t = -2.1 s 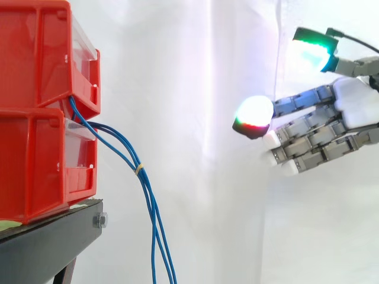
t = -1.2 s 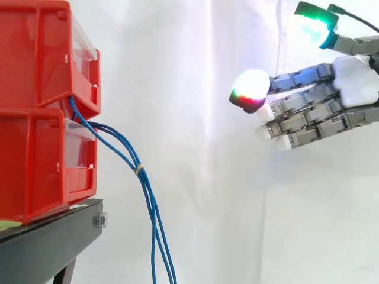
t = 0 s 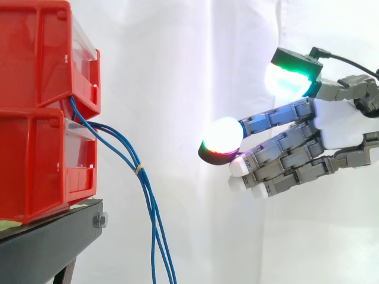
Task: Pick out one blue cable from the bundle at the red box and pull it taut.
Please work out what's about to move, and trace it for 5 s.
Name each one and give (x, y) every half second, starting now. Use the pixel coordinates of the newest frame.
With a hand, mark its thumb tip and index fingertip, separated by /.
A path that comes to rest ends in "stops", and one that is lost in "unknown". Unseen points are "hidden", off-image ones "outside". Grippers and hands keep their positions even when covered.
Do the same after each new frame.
blue cable: (147, 183) (147, 183) (147, 183) (147, 183) (147, 183) (152, 183) (161, 182) (170, 181) (176, 178) (181, 175) (186, 172)
blue cable: (148, 185) (148, 185) (148, 185) (148, 185) (148, 185) (153, 184) (163, 183) (172, 182) (176, 181) (180, 178) (184, 176)
blue cable: (140, 177) (140, 177) (140, 177) (140, 177) (140, 177) (144, 175) (151, 172) (158, 169) (163, 165) (166, 162) (170, 159)
five-fingered robot hand: (281, 81)/(218, 137) (273, 135)/(208, 190) (255, 173)/(186, 225) (235, 173)/(160, 224) (215, 174)/(134, 222) (208, 173)/(130, 219) (208, 172)/(141, 214) (209, 170)/(152, 209) (205, 166)/(155, 202) (200, 162)/(156, 195) (195, 158)/(158, 187)

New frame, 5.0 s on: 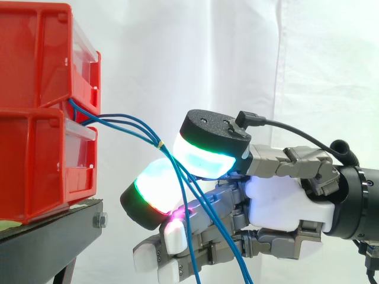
blue cable: (186, 172) (189, 169) (198, 162) (199, 162) (206, 150) (209, 140) (214, 136) (220, 137) stops
blue cable: (184, 176) (187, 174) (197, 166) (199, 163) (205, 151) (212, 139) (218, 134) (221, 139) stops
blue cable: (170, 159) (174, 156) (184, 153) (191, 153) (204, 145) (215, 139) (220, 135) (220, 136) (221, 136) (224, 136) (226, 135)
five-fingered robot hand: (195, 158)/(158, 187) (211, 139)/(162, 185) (217, 152)/(168, 173) (216, 151)/(168, 166) (211, 126)/(170, 148) (209, 111)/(175, 133) (210, 100)/(179, 128) (216, 94)/(181, 133) (221, 93)/(181, 134) (221, 96)/(182, 133) (220, 99)/(183, 133)

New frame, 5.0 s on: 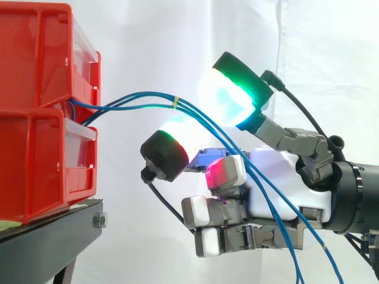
blue cable: (220, 138) (218, 140) (215, 143) (216, 143) (217, 142) (216, 141) (217, 141) (218, 141) (219, 141) (216, 143) (213, 145)
blue cable: (226, 135) (226, 137) (227, 140) (228, 140) (228, 140) (229, 139) (226, 137) (226, 138) (227, 138) (232, 140) (237, 141)
five-fingered robot hand: (220, 99)/(183, 133) (215, 107)/(185, 135) (214, 112)/(185, 137) (216, 113)/(186, 137) (218, 112)/(186, 136) (216, 110)/(185, 134) (215, 109)/(184, 135) (220, 110)/(184, 136) (222, 112)/(184, 137) (216, 113)/(182, 137) (209, 115)/(180, 137)

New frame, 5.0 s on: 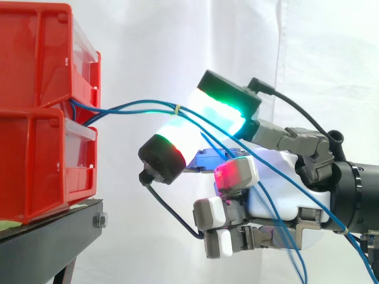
blue cable: (213, 145) (210, 154) (212, 150) (213, 147) (217, 141) (216, 137) (213, 138) (217, 140) (222, 142) (223, 142) (212, 152)
blue cable: (223, 146) (223, 150) (218, 149) (214, 149) (211, 147) (207, 150) (225, 137) (231, 135) (236, 132) (233, 132) (213, 149)
blue cable: (237, 141) (237, 145) (228, 144) (219, 144) (214, 146) (200, 143) (211, 143) (214, 143) (216, 143) (215, 138) (199, 147)
five-fingered robot hand: (209, 115)/(180, 137) (197, 120)/(181, 137) (207, 120)/(181, 139) (218, 120)/(181, 140) (223, 124)/(185, 131) (235, 128)/(184, 122) (220, 92)/(177, 128) (218, 99)/(178, 127) (217, 106)/(179, 125) (216, 109)/(179, 126) (217, 128)/(179, 143)

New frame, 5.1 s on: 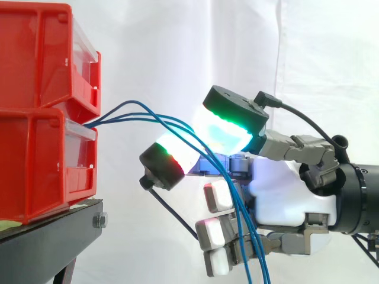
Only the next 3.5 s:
blue cable: (210, 154) (220, 147) (220, 140) (232, 132) (255, 122) (256, 120) (259, 123) (266, 131)
blue cable: (209, 152) (209, 160) (183, 167) (170, 170) stops
blue cable: (196, 149) (192, 153) (158, 166) (147, 176) (159, 176) stops
five-fingered robot hand: (217, 131)/(179, 147) (232, 130)/(195, 147) (233, 125)/(197, 142) (251, 123)/(216, 141) (283, 124)/(249, 143) (282, 120)/(246, 139) stops

